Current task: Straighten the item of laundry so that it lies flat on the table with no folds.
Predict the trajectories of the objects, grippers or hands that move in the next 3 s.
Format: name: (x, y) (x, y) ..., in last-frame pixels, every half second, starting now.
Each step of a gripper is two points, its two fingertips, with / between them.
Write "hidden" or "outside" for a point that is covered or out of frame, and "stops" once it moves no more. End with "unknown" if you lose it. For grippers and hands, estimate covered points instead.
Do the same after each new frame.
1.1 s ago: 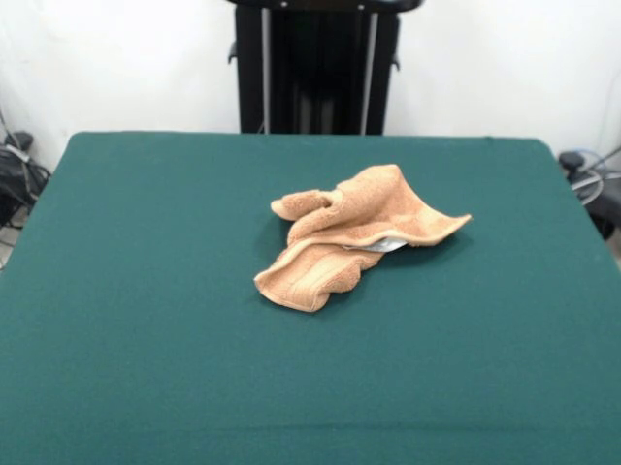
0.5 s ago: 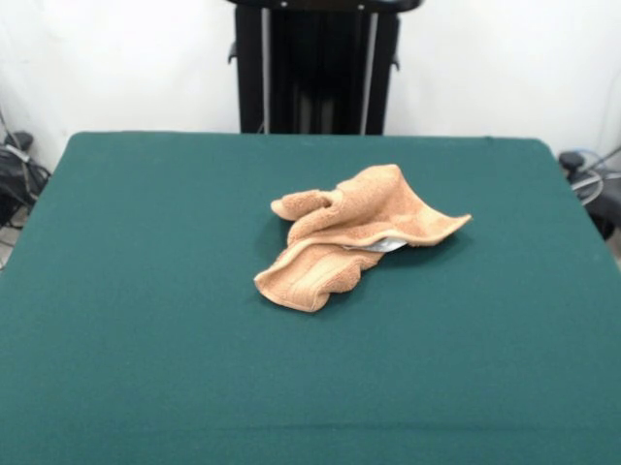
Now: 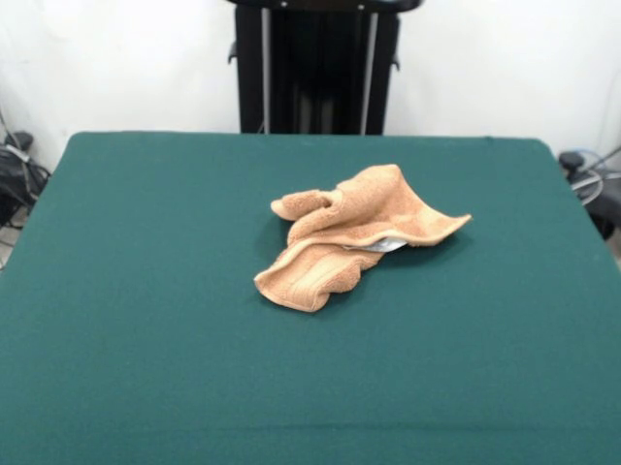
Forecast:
gripper: outside outside (163, 43)/(136, 42) (160, 94)/(133, 94) (167, 114)/(141, 114) (182, 80)/(155, 82) (170, 61)/(141, 62)

